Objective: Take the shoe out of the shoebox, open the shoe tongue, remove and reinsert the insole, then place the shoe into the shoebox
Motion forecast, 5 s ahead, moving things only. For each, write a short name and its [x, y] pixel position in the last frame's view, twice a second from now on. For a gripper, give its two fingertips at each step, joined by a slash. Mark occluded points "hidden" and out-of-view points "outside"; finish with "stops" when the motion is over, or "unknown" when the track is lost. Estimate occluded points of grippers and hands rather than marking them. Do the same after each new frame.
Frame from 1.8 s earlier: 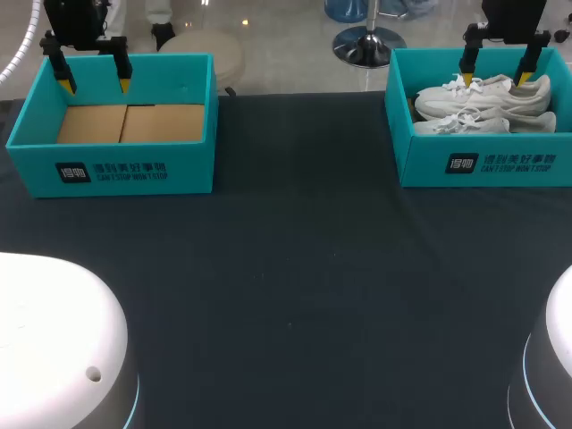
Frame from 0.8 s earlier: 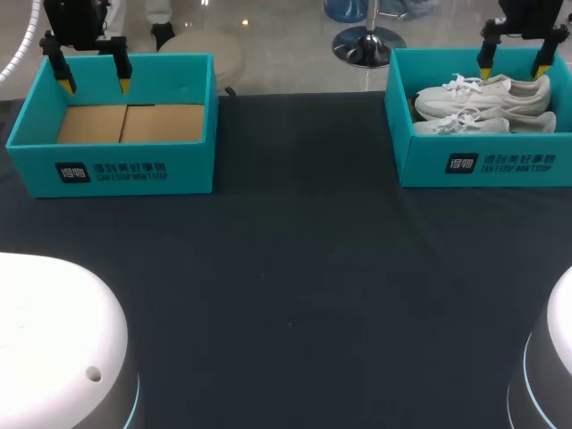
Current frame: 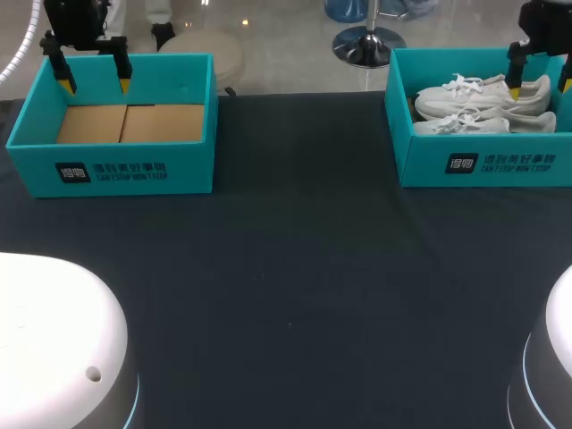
white sneaker: [484, 133] [484, 133] [484, 133] [484, 133] [484, 133] [484, 133] [484, 133] [484, 133] [483, 132] [486, 122] [489, 111]
right gripper: [515, 100]/[564, 92] [517, 100]/[566, 92] [521, 105]/[569, 99] [527, 115]/[570, 110] [529, 121]/[570, 118] [524, 126]/[569, 123] [523, 131]/[566, 127] [530, 132]/[559, 129] [548, 131]/[556, 130] [552, 116]/[559, 115] [555, 101]/[562, 101]

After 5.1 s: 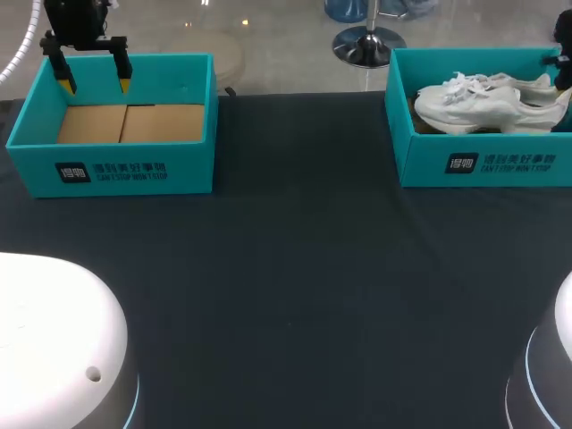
white sneaker: [490, 109] [507, 77] [517, 61] [510, 63] [504, 65] [481, 99] [454, 141] [433, 176] [382, 231] [341, 280] [336, 277]
right gripper: [556, 98]/[562, 98] [570, 57]/[570, 57] [570, 36]/[570, 36] [570, 38]/[570, 38] [570, 41]/[570, 41] [558, 77]/[561, 77] [540, 122]/[547, 122] [526, 157]/[535, 158] [477, 211]/[487, 212] [436, 264]/[446, 265] [429, 260]/[439, 263]

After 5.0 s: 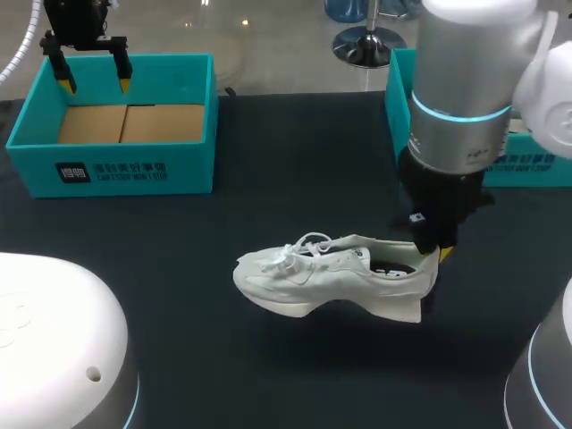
white sneaker: [336, 277] [327, 279] [320, 295] [316, 302] stops
right gripper: [429, 260]/[439, 263] [416, 258]/[425, 260] [401, 272]/[409, 274] [388, 283]/[406, 278] [398, 282]/[411, 264] [412, 277]/[418, 248] [429, 279]/[433, 237] [445, 284]/[439, 234] [464, 277]/[452, 227] [465, 272]/[453, 223] [477, 274]/[463, 226]

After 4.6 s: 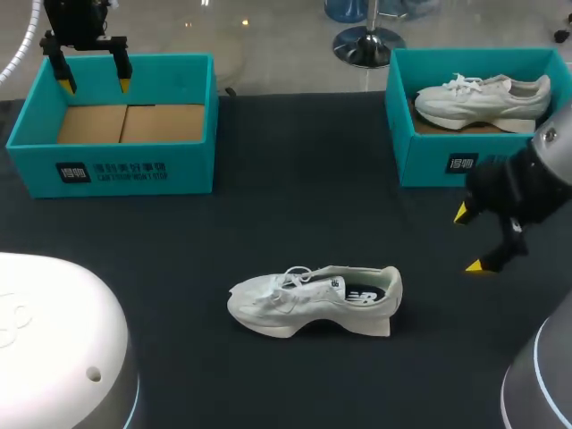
right gripper: [465, 271]/[453, 223] [480, 275]/[466, 227] [495, 280]/[479, 231] [505, 284]/[488, 236] [498, 290]/[483, 243] [499, 290]/[484, 244] [492, 298]/[476, 251] [448, 307]/[439, 262] [425, 311]/[418, 267] [398, 318]/[394, 273] [383, 323]/[382, 276]

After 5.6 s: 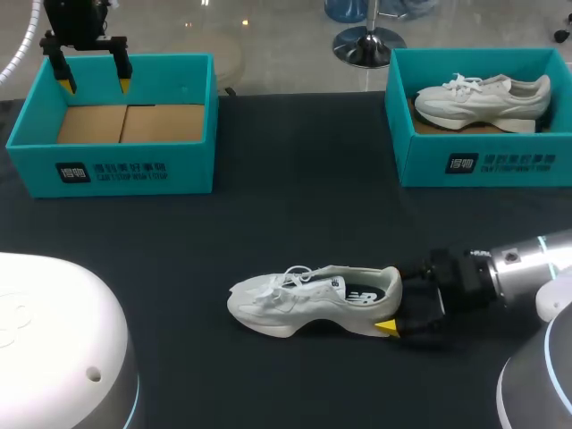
left gripper: [72, 94]/[125, 94] [72, 94]/[125, 94] [72, 94]/[125, 94] [83, 101]/[136, 101] [129, 135]/[182, 138] [151, 169]/[205, 178] [173, 203]/[227, 217] [213, 237]/[269, 253] [265, 260]/[323, 270] [292, 271]/[348, 280] [299, 286]/[352, 298]

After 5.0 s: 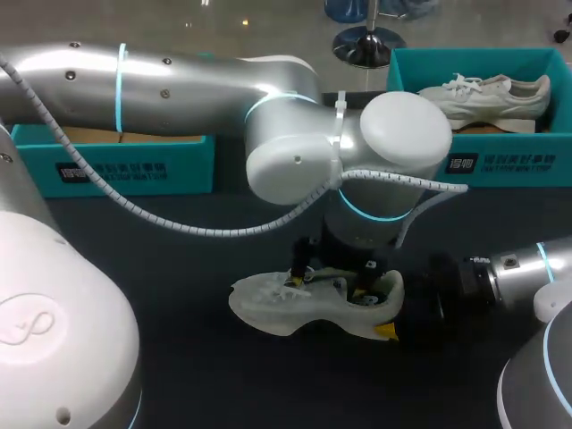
left gripper: [299, 286]/[352, 298] [305, 290]/[344, 298] [307, 280]/[315, 281] [281, 270]/[290, 271] [259, 268]/[275, 268] [258, 269]/[279, 267] [265, 268]/[273, 267] [243, 284]/[252, 283] [234, 287]/[253, 282] [237, 261]/[277, 265] [242, 240]/[290, 257]

